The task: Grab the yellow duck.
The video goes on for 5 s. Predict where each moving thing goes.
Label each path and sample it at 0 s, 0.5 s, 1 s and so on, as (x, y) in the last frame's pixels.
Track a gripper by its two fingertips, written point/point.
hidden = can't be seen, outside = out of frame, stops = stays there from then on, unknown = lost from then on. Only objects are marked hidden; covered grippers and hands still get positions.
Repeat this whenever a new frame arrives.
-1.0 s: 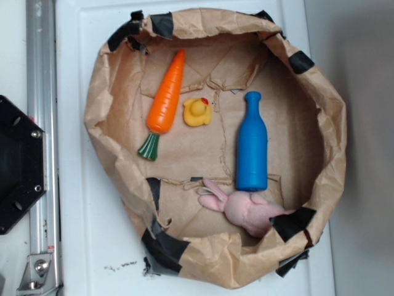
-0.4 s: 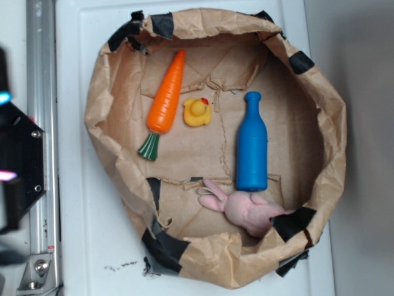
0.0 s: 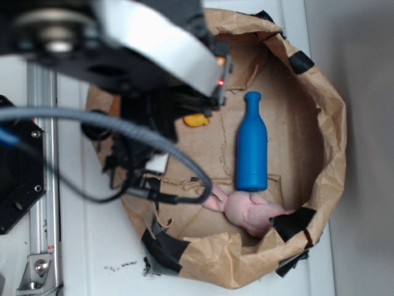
yellow rubber duck: (197, 112) (197, 112) (197, 112) (197, 112) hidden hidden hidden hidden hidden (217, 144) (223, 165)
orange toy carrot: (164, 104) hidden hidden hidden (164, 104) (164, 104) (164, 104) (164, 104) (164, 104) (150, 92) (152, 94)
robot's right gripper: (156, 67)/(146, 154) (204, 72)/(180, 132) (203, 76)/(181, 132) (199, 94)/(176, 146) (202, 97)/(179, 147) (204, 98)/(182, 148) (211, 111)/(188, 160) (217, 109)/(195, 158) (213, 102)/(193, 150) (203, 77)/(186, 125) (200, 77)/(184, 124)

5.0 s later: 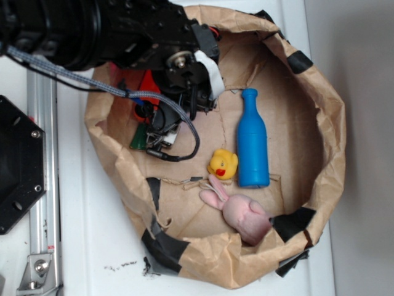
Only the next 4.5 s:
orange toy carrot: (152, 94) (158, 96) (164, 97) (170, 99) (172, 100) (173, 101) (173, 101) (174, 101) (172, 101) (171, 101)
blue plastic bottle: (252, 141) (252, 141) (252, 141) (252, 141) (255, 142) (259, 142) (266, 142) (274, 142) (256, 135) (238, 128)
pink plush bunny: (241, 213) (241, 213) (241, 213) (241, 213) (242, 213) (243, 213) (246, 213) (248, 213) (233, 198) (217, 183)
robot's right gripper: (200, 77)/(184, 124) (198, 97)/(179, 146) (210, 113)/(188, 163) (221, 122)/(202, 172) (233, 123)/(215, 172) (240, 142)/(218, 189) (246, 159)/(222, 204) (253, 162)/(236, 196) (218, 146)/(201, 179) (205, 132)/(191, 173)

